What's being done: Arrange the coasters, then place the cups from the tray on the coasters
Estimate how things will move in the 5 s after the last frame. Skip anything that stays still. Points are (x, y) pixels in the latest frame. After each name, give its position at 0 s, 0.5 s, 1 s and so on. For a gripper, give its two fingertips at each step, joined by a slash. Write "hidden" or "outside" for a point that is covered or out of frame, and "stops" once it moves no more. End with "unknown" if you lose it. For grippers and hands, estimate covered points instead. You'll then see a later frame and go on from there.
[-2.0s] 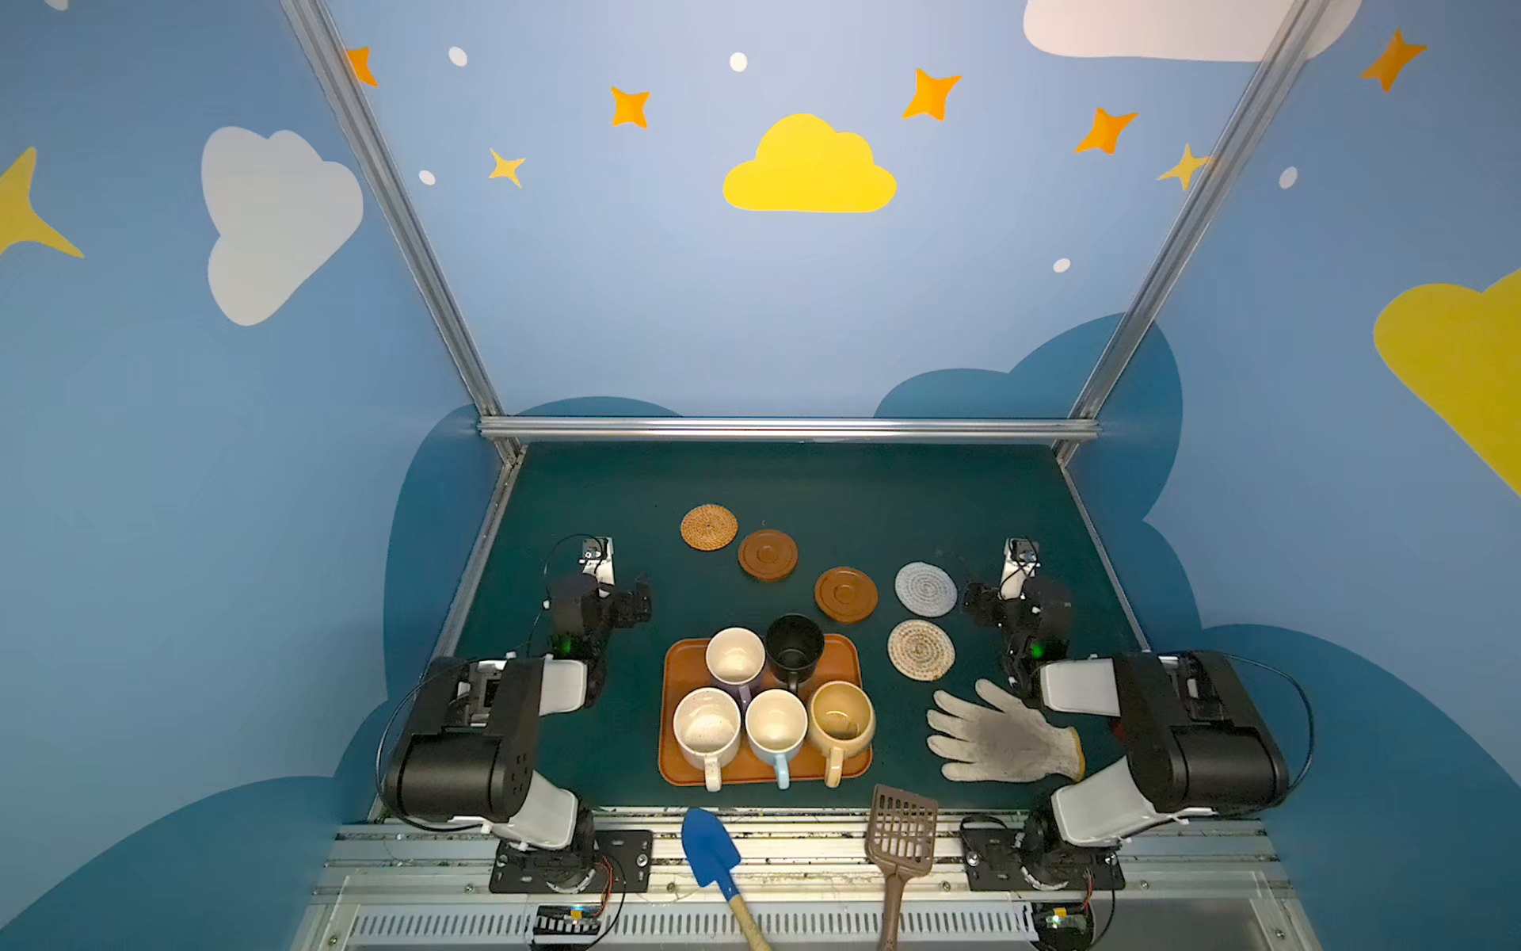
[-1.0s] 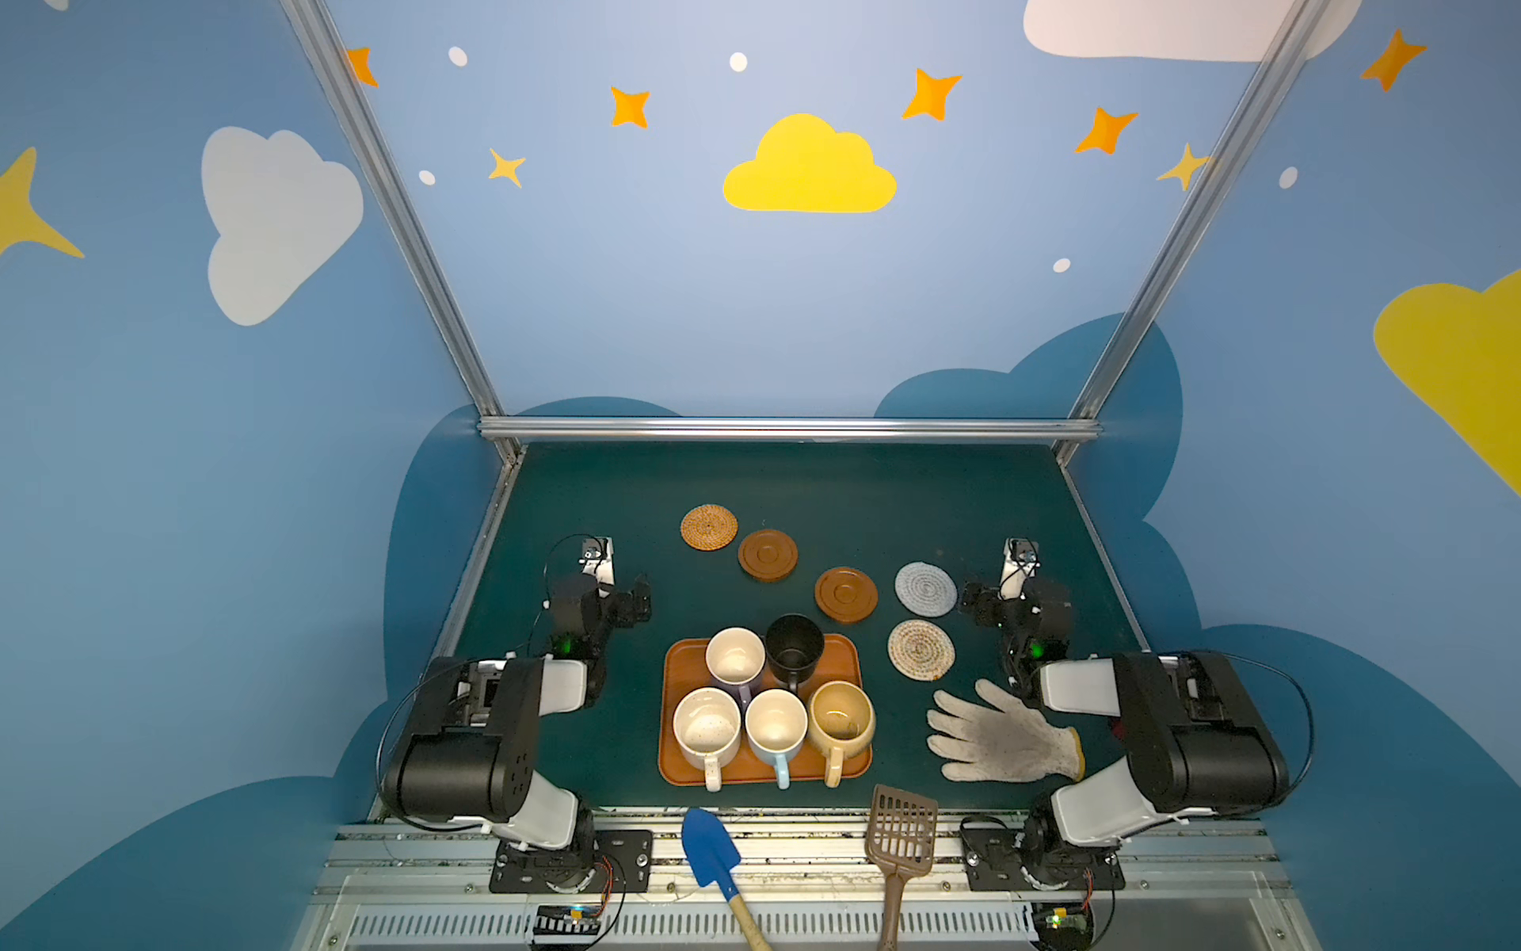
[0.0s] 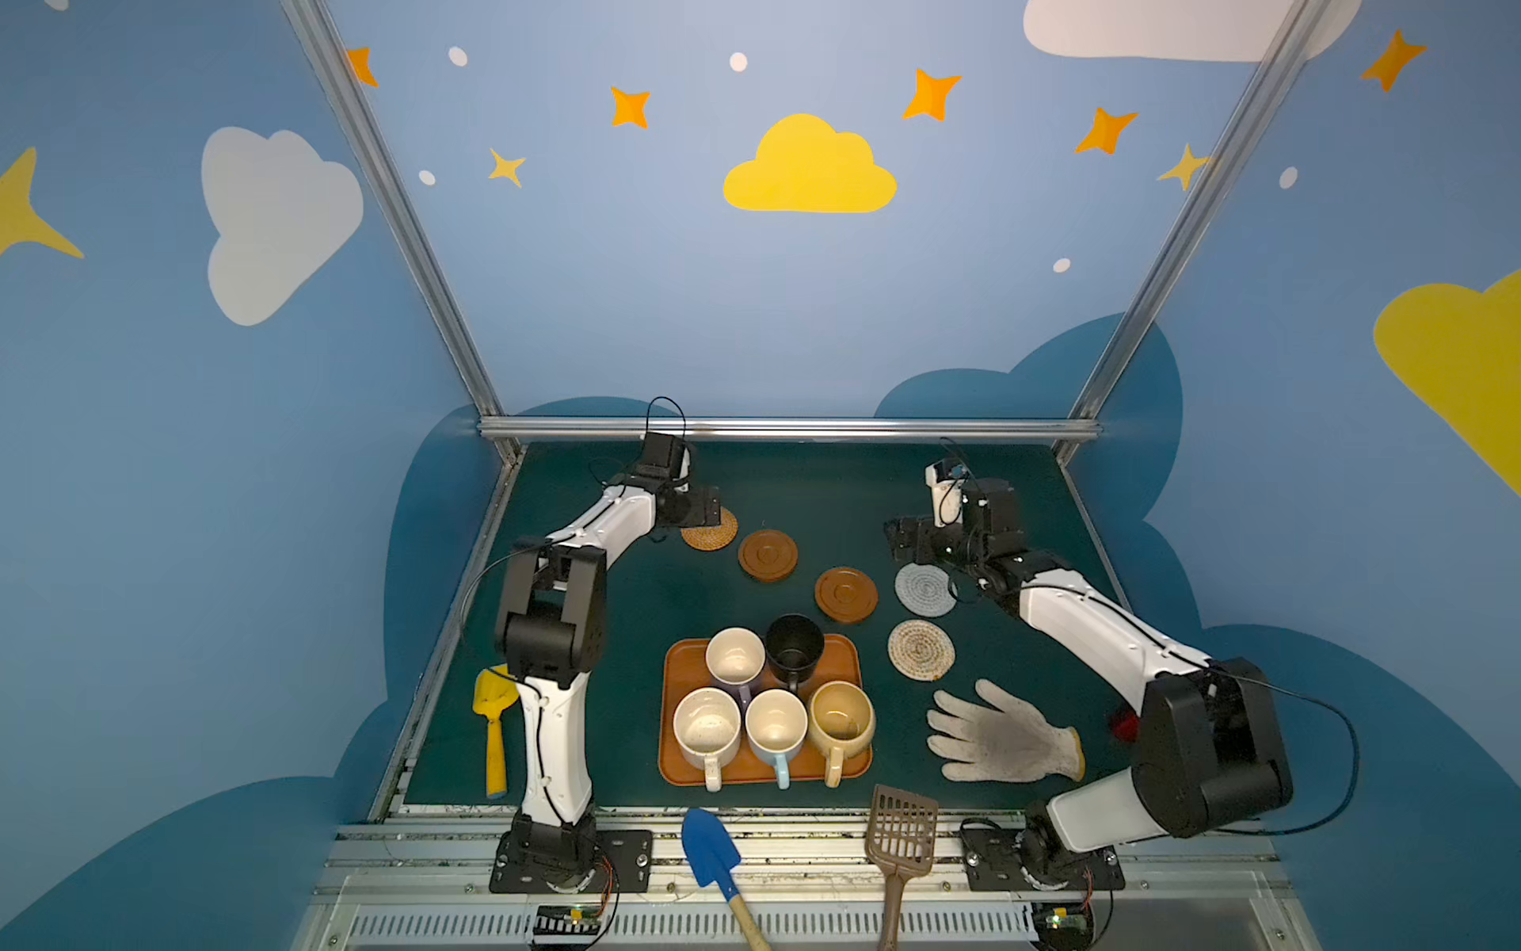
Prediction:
tan woven coaster: (708, 525) (702, 531) (686, 544) (670, 561) (656, 580) stops
brown wooden coaster: (768, 554) (768, 554) (768, 554) (768, 554) (768, 554) (768, 554) (767, 554) (764, 557) (748, 570) stops
left gripper: (718, 492)/(715, 525) (733, 494)/(730, 524) (719, 511)/(713, 539) (704, 529)/(697, 554) (692, 541)/(685, 565) (734, 506)/(731, 537) (786, 528)/(779, 556) (771, 543)/(762, 564) (756, 554)/(747, 576) (746, 553)/(737, 578) (740, 541)/(733, 567)
right gripper: (889, 523)/(894, 559) (853, 534)/(859, 568) (829, 533)/(838, 566) (801, 530)/(809, 563) (774, 525)/(779, 559) (806, 533)/(810, 565) (856, 562)/(858, 593) (858, 566)/(860, 597) (854, 568)/(858, 598) (847, 562)/(852, 590) (834, 549)/(838, 575)

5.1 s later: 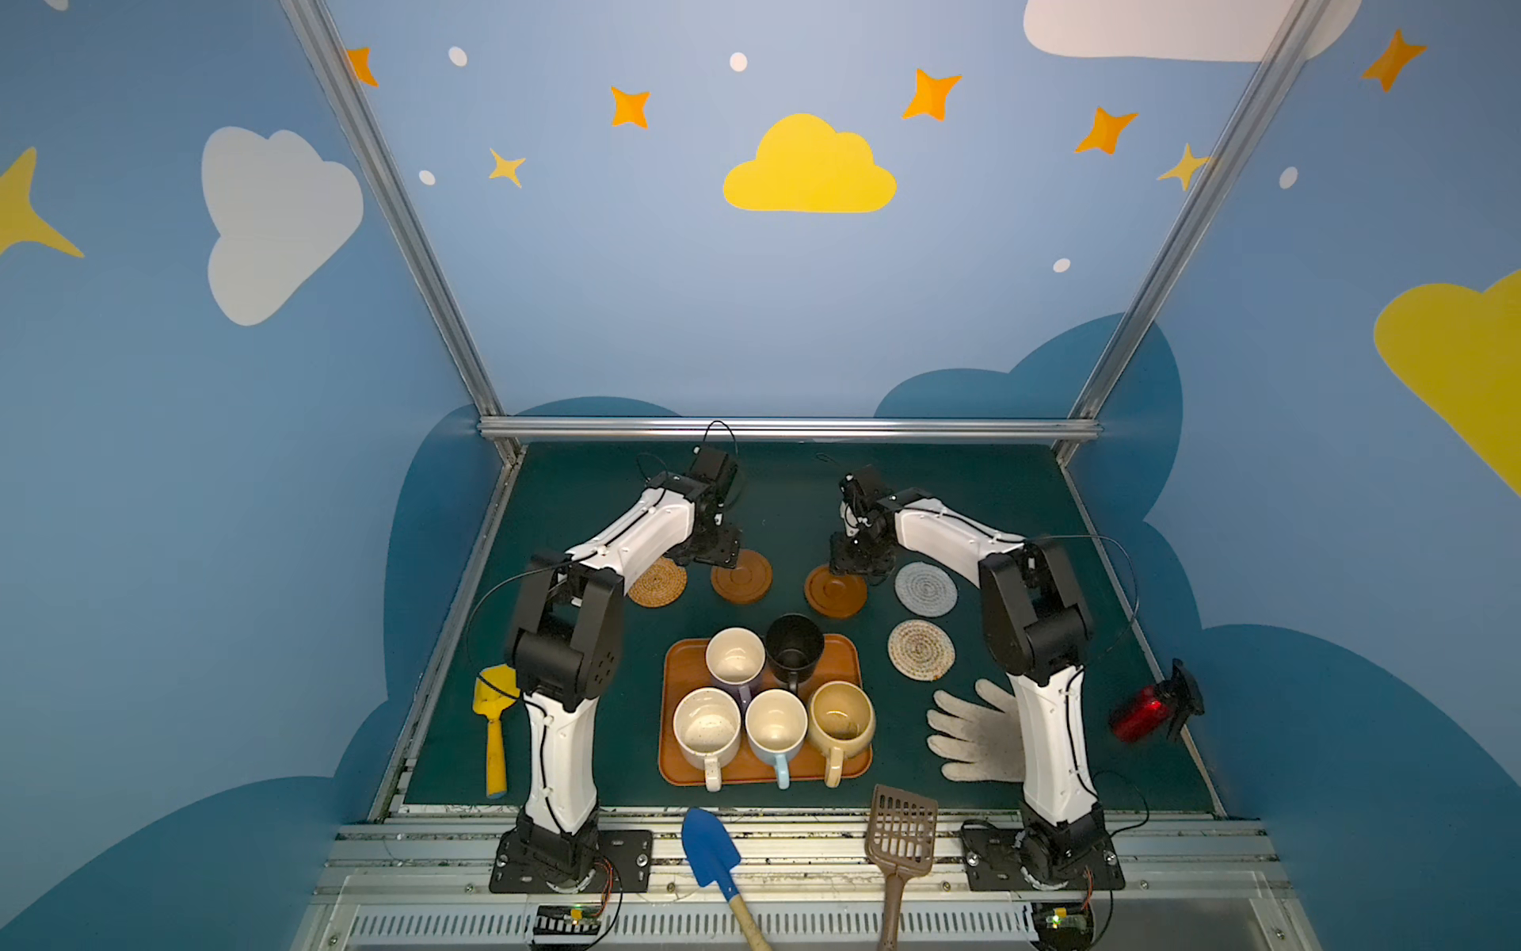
left gripper: (739, 540)/(732, 566) (742, 532)/(735, 560) (744, 537)/(737, 563) (744, 537)/(737, 563) (764, 522)/(757, 555) (810, 511)/(803, 548) (827, 522)/(820, 560) (821, 525)/(814, 563) stops
right gripper: (832, 547)/(837, 573) (838, 559)/(843, 587) (837, 559)/(841, 587) (832, 552)/(837, 578) (852, 545)/(856, 575) (910, 548)/(912, 580) (925, 565)/(925, 596) (913, 556)/(913, 585) (907, 546)/(909, 574) (907, 551)/(909, 580) (900, 605)/(903, 639)

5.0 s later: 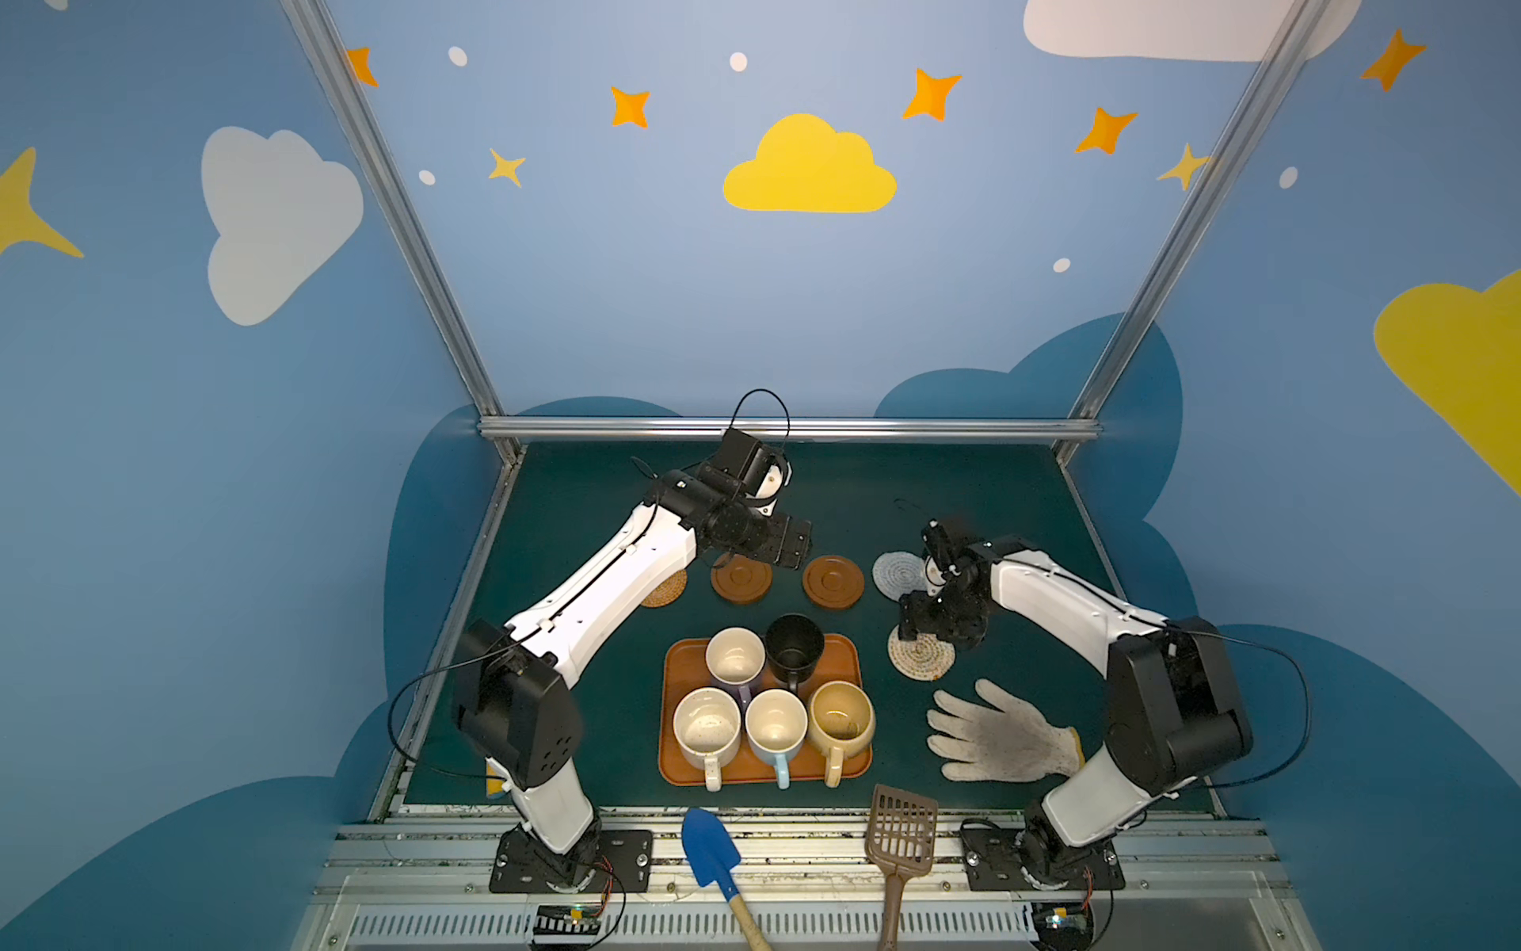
cream woven coaster: (920, 649) (920, 649) (924, 649) (949, 640) (970, 634) (970, 632) (969, 628) (966, 609) (974, 592) (973, 577) (972, 573)
right gripper: (901, 604)/(903, 637) (890, 625)/(897, 658) (887, 624)/(896, 657) (912, 610)/(921, 643) (932, 585)/(940, 616) (940, 593)/(945, 624) (948, 613)/(953, 647) (948, 595)/(952, 628) (960, 581)/(962, 612) (958, 567)/(961, 598) (953, 558)/(955, 589)

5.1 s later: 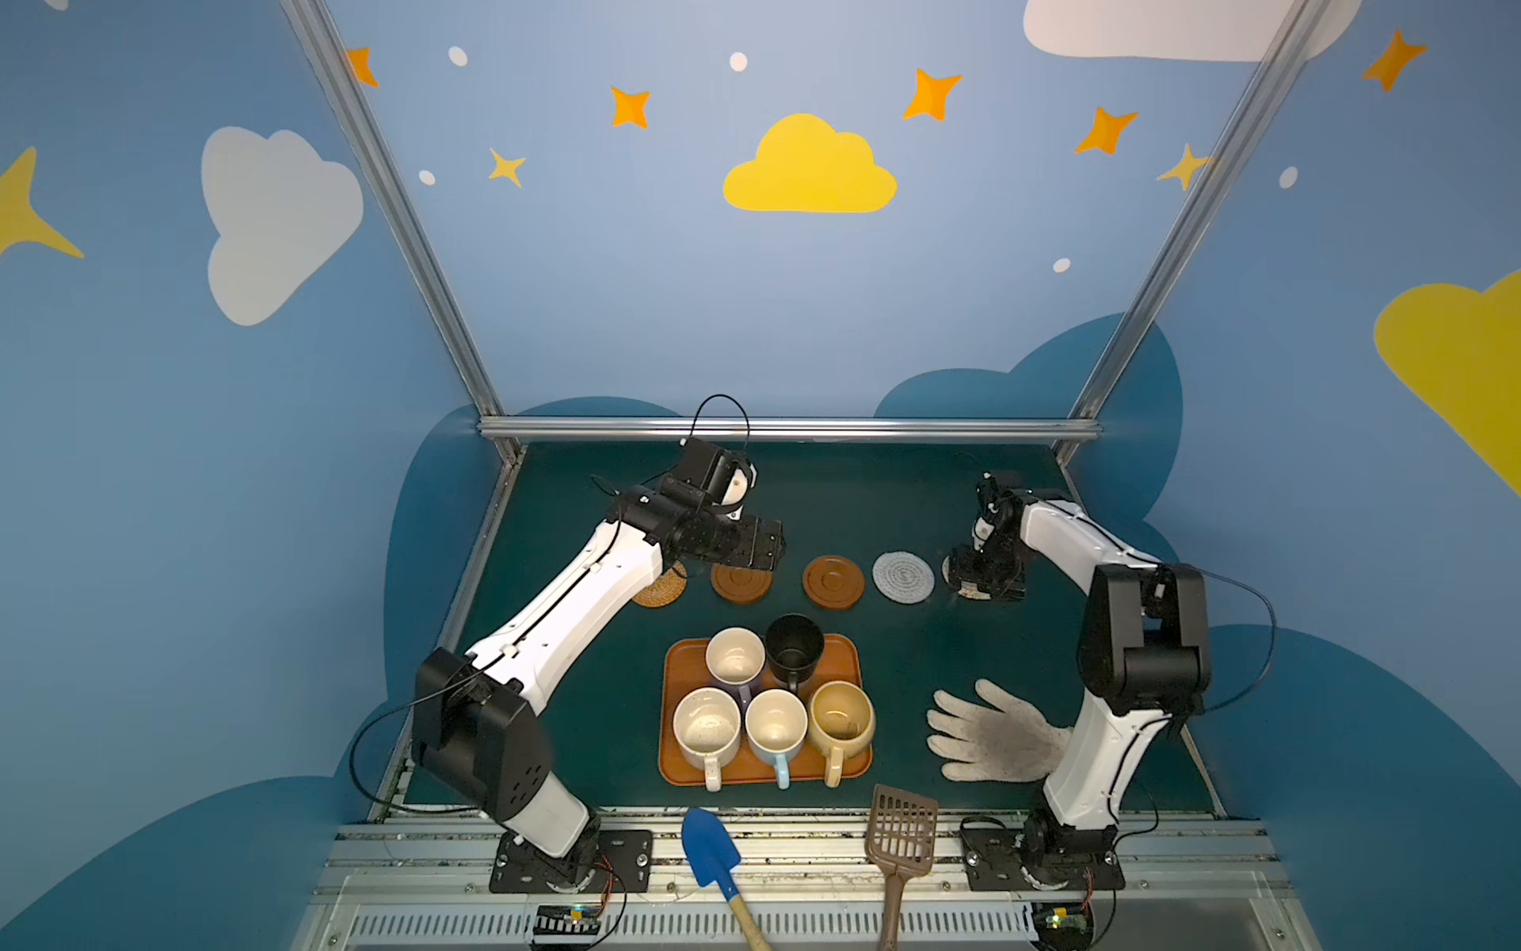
left gripper: (784, 528)/(777, 568) (749, 582)/(743, 623) (738, 639)/(731, 677) (754, 650)/(747, 689) (761, 656)/(751, 692) (765, 662)/(754, 693) (768, 668)/(754, 695) (764, 674)/(749, 697) (758, 680)/(741, 697) stops
right gripper: (951, 556)/(953, 587) (911, 568)/(908, 602) (875, 589)/(868, 625) (866, 594)/(859, 630) stops

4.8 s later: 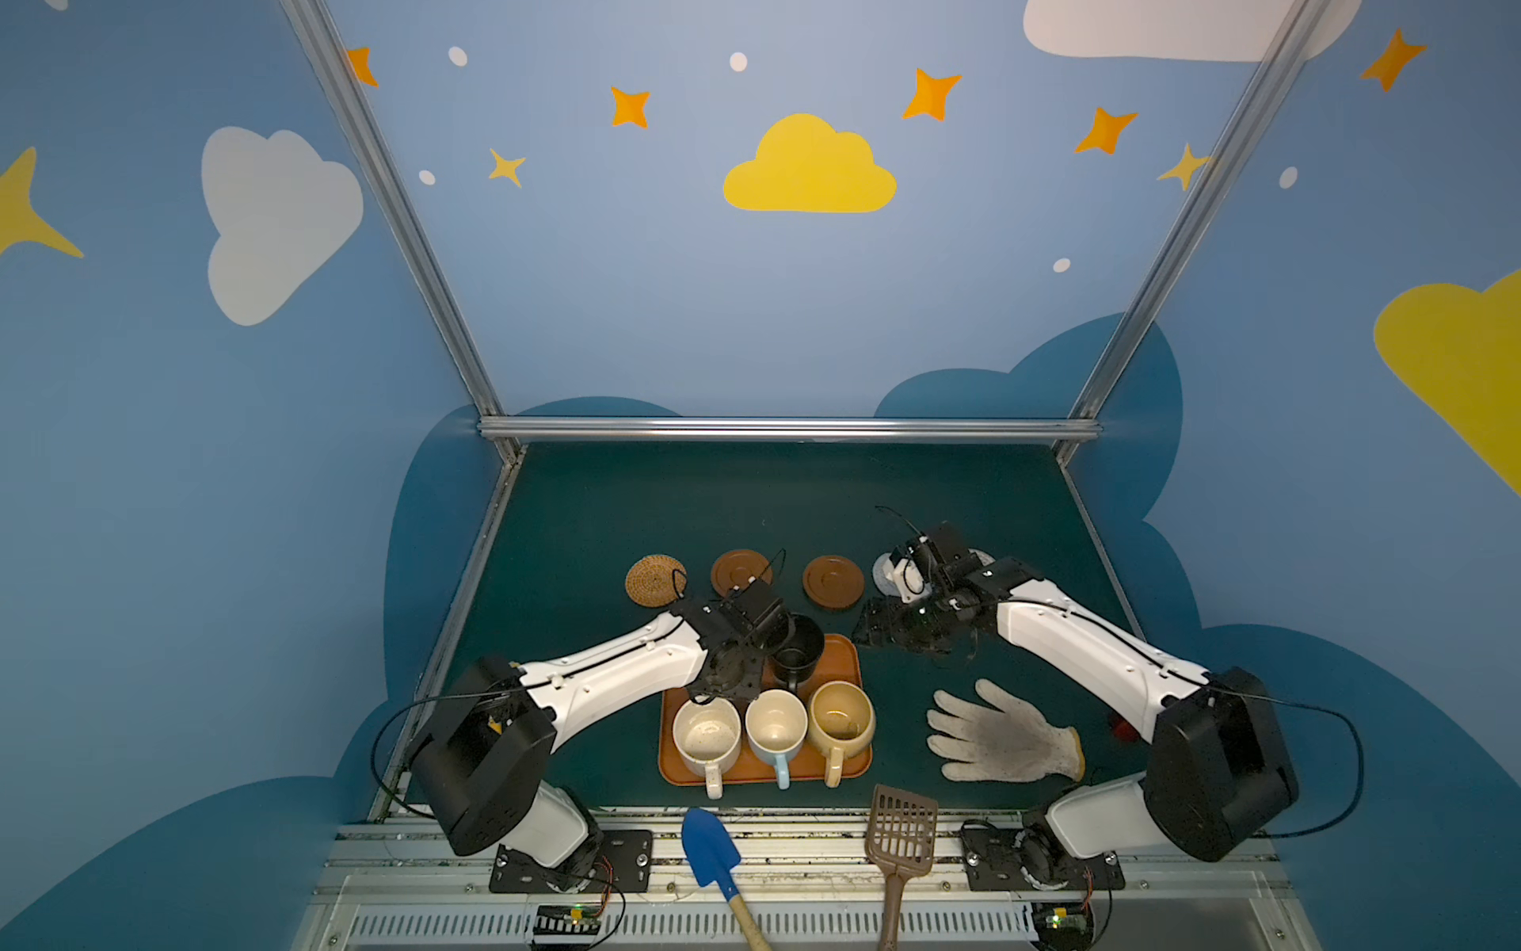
left gripper: (753, 685)/(739, 699) (751, 689)/(739, 699) (751, 689)/(739, 699) (746, 682)/(734, 692) (730, 656)/(718, 666) (675, 603)/(663, 612) (661, 593)/(649, 601) (658, 585)/(646, 592) (663, 582)/(651, 590) (668, 587)/(651, 597) (678, 568)/(666, 588)
right gripper: (865, 604)/(858, 640) (863, 606)/(856, 642) (863, 606)/(856, 642) (863, 602)/(856, 637) (863, 590)/(858, 628) (837, 573)/(832, 612) (780, 568)/(777, 606) (760, 566)/(758, 604) (763, 568)/(760, 606) (768, 571)/(765, 609) (780, 575)/(780, 615)

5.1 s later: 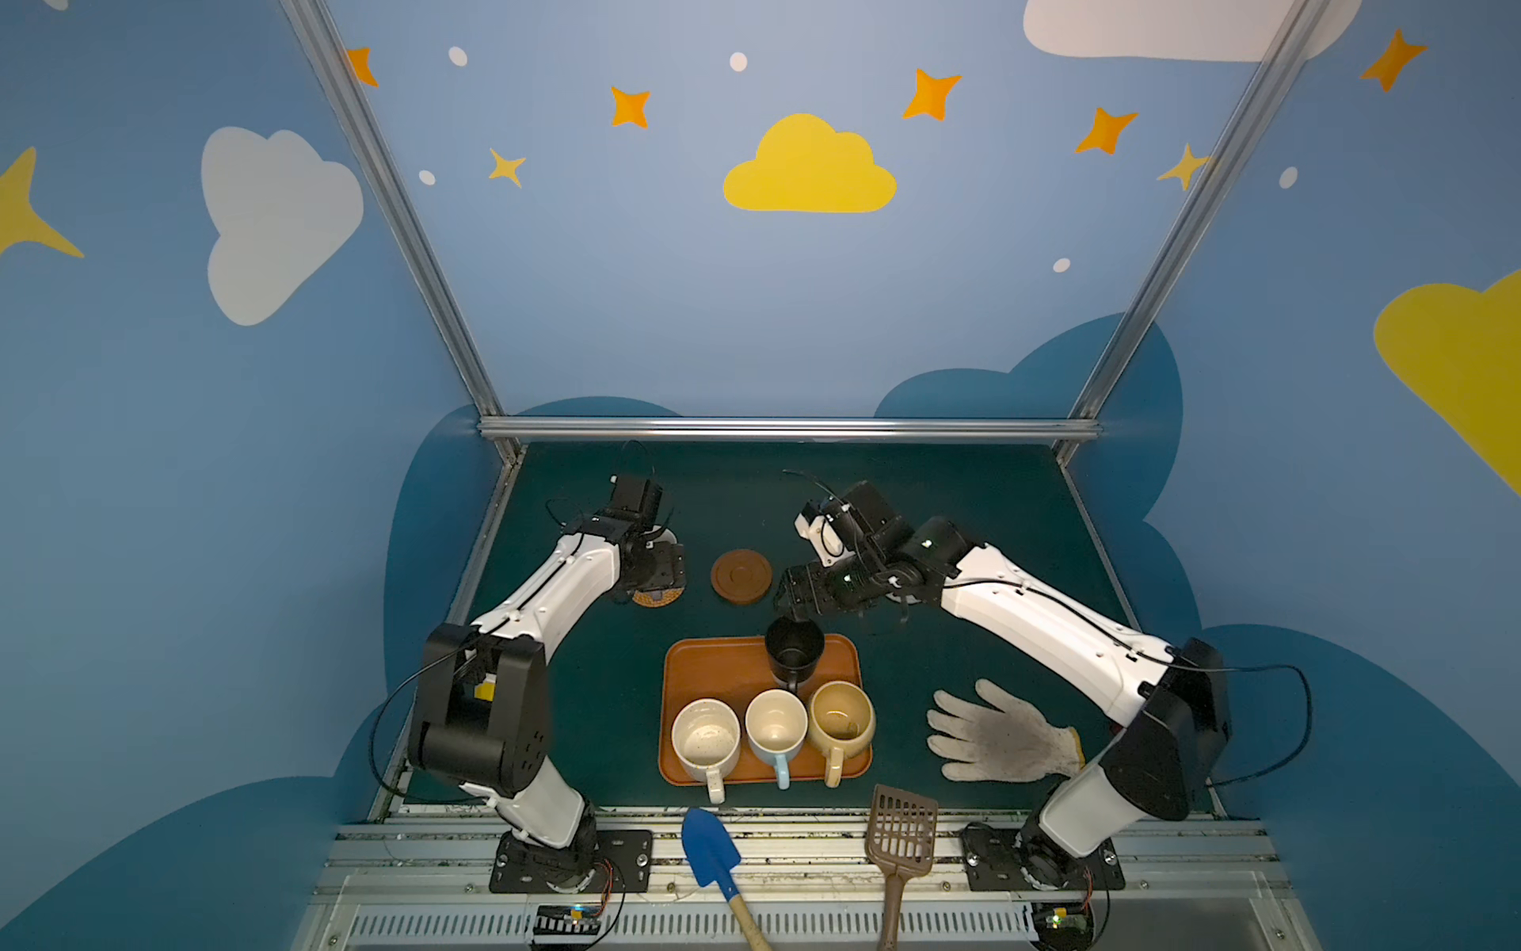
black mug: (794, 649) (794, 649) (794, 649) (793, 649) (791, 646) (789, 644) (786, 639) (779, 614) (768, 553) (753, 537) (749, 540)
left gripper: (680, 566)/(668, 587) (682, 537)/(680, 575) (685, 550)/(685, 593) (687, 560)/(689, 602) (687, 566)/(689, 606) (687, 566)/(689, 606) (687, 563)/(690, 604) (691, 542)/(695, 586) (688, 524)/(696, 567) stops
right gripper: (782, 575)/(782, 616) (791, 623)/(799, 663) (782, 651)/(799, 686) (783, 663)/(801, 692) (787, 676)/(801, 692) (788, 678)/(800, 691) (788, 677)/(798, 687) (783, 656)/(792, 665) (769, 594)/(778, 604) (750, 574)/(759, 583) (744, 573)/(753, 580)

